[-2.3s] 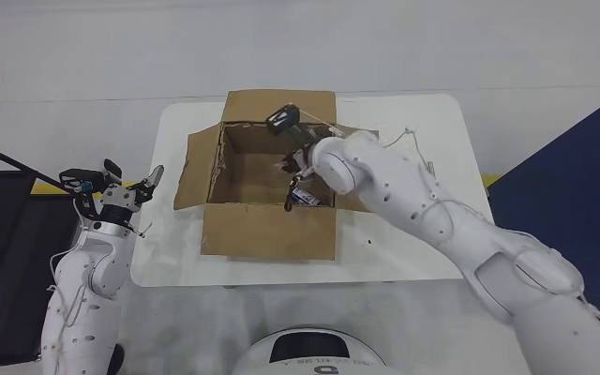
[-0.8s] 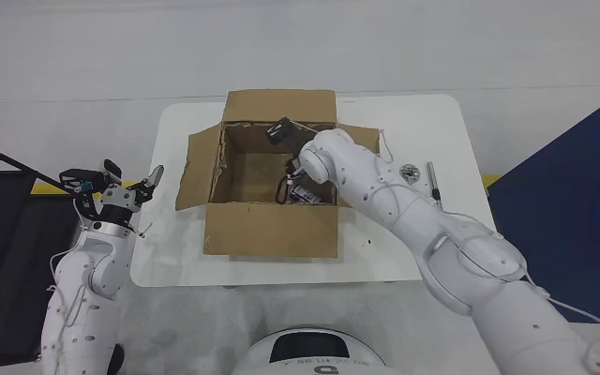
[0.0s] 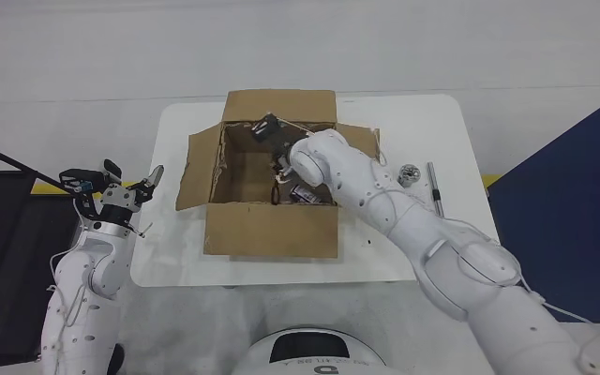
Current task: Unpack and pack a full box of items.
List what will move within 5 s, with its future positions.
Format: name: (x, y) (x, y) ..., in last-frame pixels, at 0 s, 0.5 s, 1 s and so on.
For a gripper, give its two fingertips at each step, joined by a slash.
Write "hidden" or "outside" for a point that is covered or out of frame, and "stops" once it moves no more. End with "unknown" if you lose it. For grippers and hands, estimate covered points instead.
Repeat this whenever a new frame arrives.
dark metal cylinder: hidden (310, 151) (391, 181) (413, 193) (417, 199) (418, 200) (418, 200) hidden hidden (418, 200) (418, 200)
blue and white spray can: (307, 196) (307, 196) (307, 196) (307, 196) (307, 196) (307, 196) (307, 196) (307, 196) (307, 196) (306, 196) (296, 184)
robot's right gripper: (272, 164)/(287, 152) (284, 152)/(303, 137) (403, 172)/(424, 171) (421, 196)/(439, 201) (417, 193)/(435, 198) (403, 192)/(442, 199) (362, 175)/(415, 154) (289, 176)/(328, 142) (286, 197)/(305, 177) (287, 207)/(312, 183) (280, 181)/(287, 174)

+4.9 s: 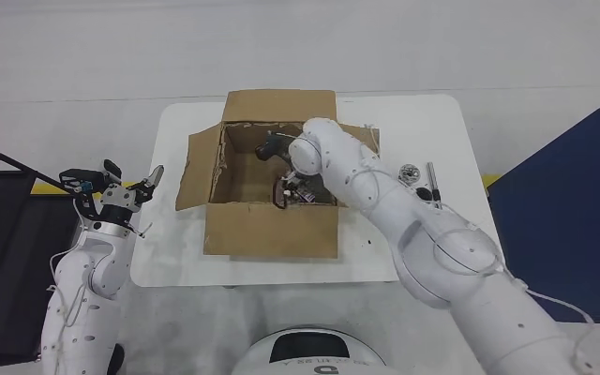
blue and white spray can: (304, 194) (264, 146) (366, 146) (437, 179) (460, 202) (461, 203) (456, 200) (453, 200) (455, 200) (456, 200) hidden
robot's right gripper: (287, 188)/(294, 181) (247, 145)/(255, 137) (329, 119)/(340, 110) (478, 164)/(489, 167) (460, 187)/(471, 190) (458, 184)/(470, 186) (445, 180)/(469, 186) (438, 177)/(479, 189) (436, 173)/(481, 186) (431, 153)/(476, 162) (326, 147)/(373, 124)

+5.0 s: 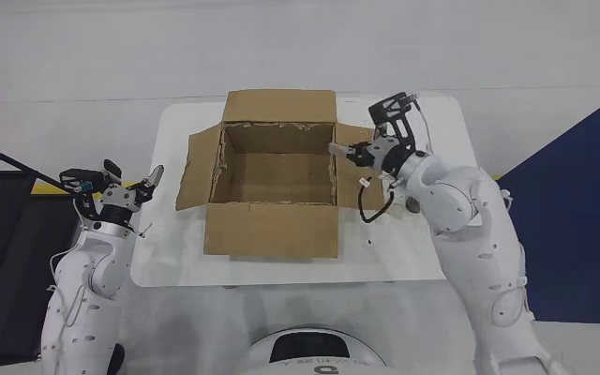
open cardboard box: (277, 174) (277, 174) (277, 175) (277, 179) (276, 191) stops
robot's right gripper: (326, 147)/(373, 124) (317, 150)/(361, 125) (271, 184)/(305, 145) (262, 216)/(283, 173) (264, 208)/(282, 164) (284, 210)/(302, 170) (284, 230)/(293, 189) (294, 241)/(297, 201) (282, 219)/(287, 191) (276, 211)/(281, 189) (277, 229)/(282, 199)

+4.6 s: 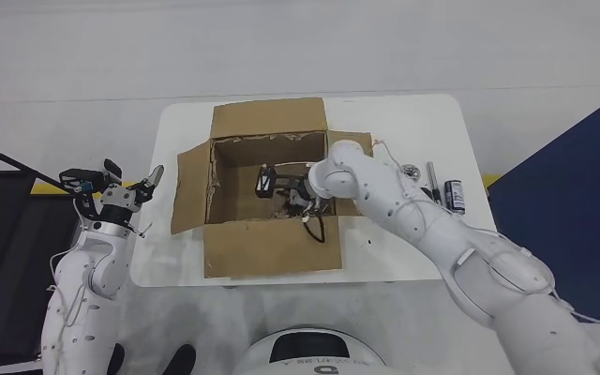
small metal part: hidden hidden hidden hidden (263, 191) (277, 177) (300, 153) (344, 180) (388, 208) (418, 227) hidden
robot's right gripper: (278, 218)/(283, 193) (276, 230)/(280, 199) (271, 231)/(272, 201) (270, 230)/(270, 208) (266, 208)/(266, 207) (252, 181)/(253, 180) (300, 149)/(301, 148) (392, 186)/(393, 185) (412, 216)/(413, 216) (418, 221)/(419, 221) (409, 216)/(449, 224)

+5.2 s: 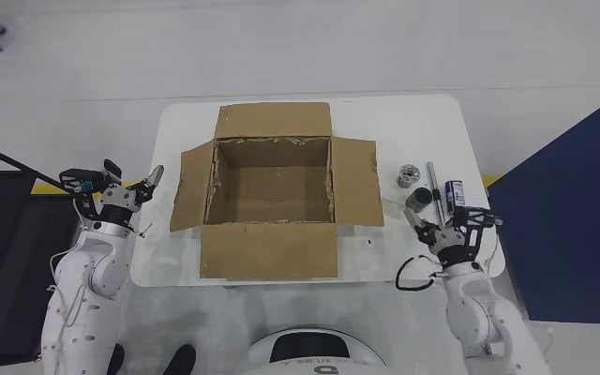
small metal part: hidden hidden hidden hidden (421, 229) (426, 226) (404, 209) (374, 188) hidden hidden (261, 190)
robot's right gripper: (404, 208)/(454, 211) (385, 209)/(435, 193) (385, 211)/(438, 199) (399, 211)/(437, 207) (404, 222)/(446, 218) (424, 216)/(426, 216) (439, 214)/(441, 214) (424, 197)/(426, 196) (298, 166)/(299, 165) (252, 172)/(265, 163) (284, 157)/(323, 146)

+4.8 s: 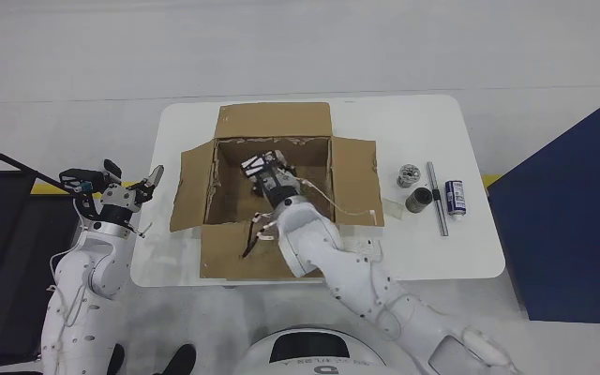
robot's right gripper: (247, 170)/(282, 152) (394, 167)/(439, 175) (424, 181)/(450, 191) (430, 190)/(451, 197) (426, 189)/(440, 194) (431, 191)/(441, 193) (427, 193)/(434, 195) (427, 195)/(428, 195) (434, 196)/(435, 197) (427, 203)/(428, 203) (426, 204)/(435, 206)

